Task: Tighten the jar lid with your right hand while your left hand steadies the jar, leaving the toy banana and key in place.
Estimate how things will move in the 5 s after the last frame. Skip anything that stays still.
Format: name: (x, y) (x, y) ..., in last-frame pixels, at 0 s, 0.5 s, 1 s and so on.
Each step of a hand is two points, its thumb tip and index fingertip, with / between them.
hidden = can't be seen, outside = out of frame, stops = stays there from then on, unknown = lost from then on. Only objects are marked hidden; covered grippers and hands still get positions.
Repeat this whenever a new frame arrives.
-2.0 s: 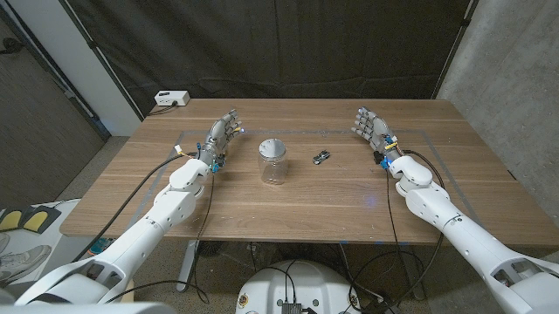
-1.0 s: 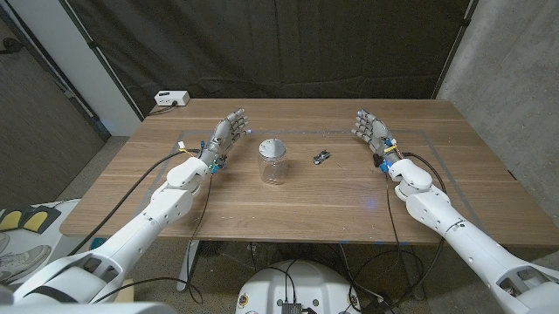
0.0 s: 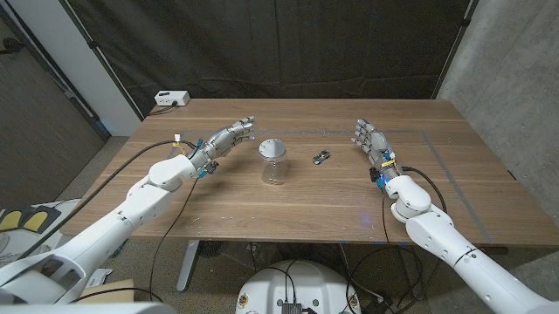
left robot hand: (254, 138)/(253, 118) (259, 135)/(259, 120) (267, 146)/(267, 124) (272, 155)/(274, 127) (273, 163)/(275, 133) (273, 168)/(275, 139) (268, 170)/(272, 146) (269, 174)/(274, 152) (278, 176)/(278, 152) stops
right robot hand: (358, 127)/(360, 120) (362, 133)/(362, 125) (369, 139)/(367, 129) (373, 143)/(372, 132) (376, 144)/(374, 133) (377, 144)/(376, 133) (378, 145)/(376, 133) (376, 143)/(375, 132) (371, 138)/(369, 127) (357, 129)/(351, 119) (328, 129)/(329, 117)

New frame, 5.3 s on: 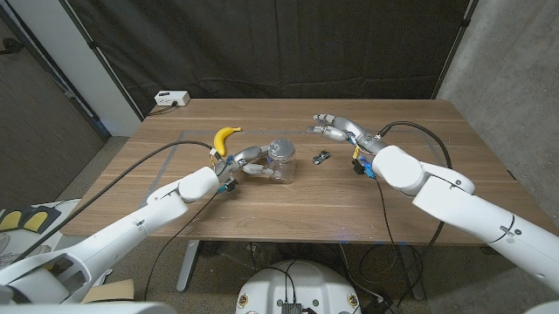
right robot hand: (307, 130)/(314, 117) (297, 137)/(303, 118) (291, 140)/(291, 118) (286, 143)/(277, 121) (282, 146)/(266, 127) (279, 147)/(261, 132) (280, 147)/(263, 135) (282, 149)/(266, 136) (285, 152)/(269, 137) (283, 154)/(273, 137) (277, 155)/(280, 135)

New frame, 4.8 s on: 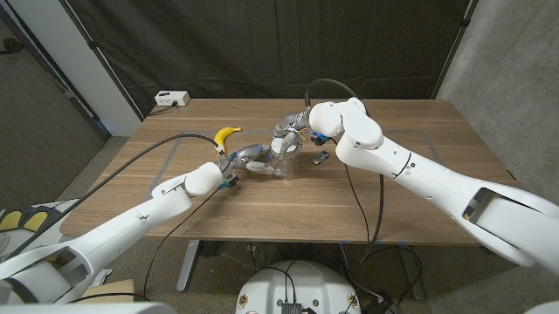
clear jar with silver lid: (285, 159) (285, 159) (286, 160) (288, 160) (290, 158) (292, 157) (292, 157) (294, 157) (298, 159) stops
left robot hand: (286, 174)/(281, 148) (286, 174)/(281, 148) (283, 174)/(280, 149) (282, 173)/(279, 151) (280, 171)/(279, 151) (279, 173)/(283, 149) (287, 170)/(284, 141) (289, 164)/(288, 136) (293, 166)/(294, 136) stops
right robot hand: (280, 156)/(276, 135) (271, 153)/(285, 133) (272, 148)/(294, 134) (281, 143)/(301, 134) (282, 129)/(295, 123) (279, 116)/(294, 107) (279, 116)/(293, 106) (279, 118)/(293, 106) (280, 119)/(292, 105) (280, 127)/(287, 105) (282, 137)/(284, 112)

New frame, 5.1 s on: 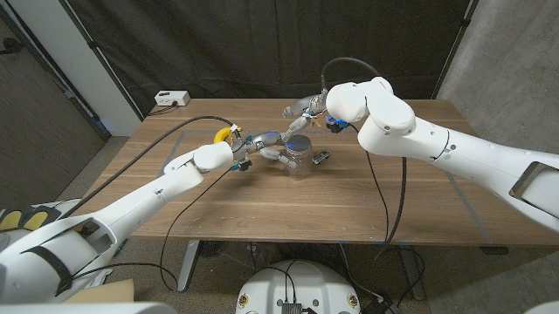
right robot hand: (283, 139)/(284, 114) (293, 148)/(290, 130) (298, 152)/(291, 136) (298, 153)/(290, 137) (296, 155)/(289, 139) (295, 156)/(288, 139) (295, 158)/(287, 138) (289, 155)/(286, 136) (288, 152)/(287, 131) (290, 149)/(289, 126) (296, 146)/(290, 125)

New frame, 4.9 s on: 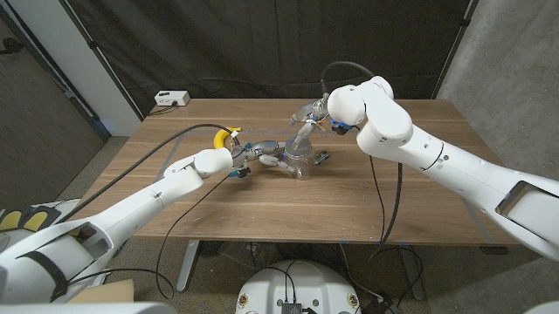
clear jar with silver lid: (299, 159) (300, 157) (300, 157) (300, 156) (301, 155) (301, 154) (303, 154) (306, 154) (298, 164) (279, 184) (268, 192)
left robot hand: (294, 171)/(295, 145) (296, 169)/(296, 144) (296, 168)/(296, 143) (296, 167)/(296, 143) (296, 167)/(296, 142) (296, 167)/(297, 142) (296, 165)/(296, 142) (293, 162)/(296, 144) (289, 156)/(297, 147) (290, 154)/(297, 145) (293, 153)/(296, 139)
right robot hand: (295, 143)/(291, 122) (299, 159)/(288, 136) (300, 156)/(286, 137) (303, 153)/(286, 136) (303, 154)/(287, 137) (301, 153)/(288, 137) (298, 151)/(293, 134) (296, 148)/(300, 130) (295, 141)/(306, 128) (293, 136)/(307, 130) (294, 138)/(304, 133)

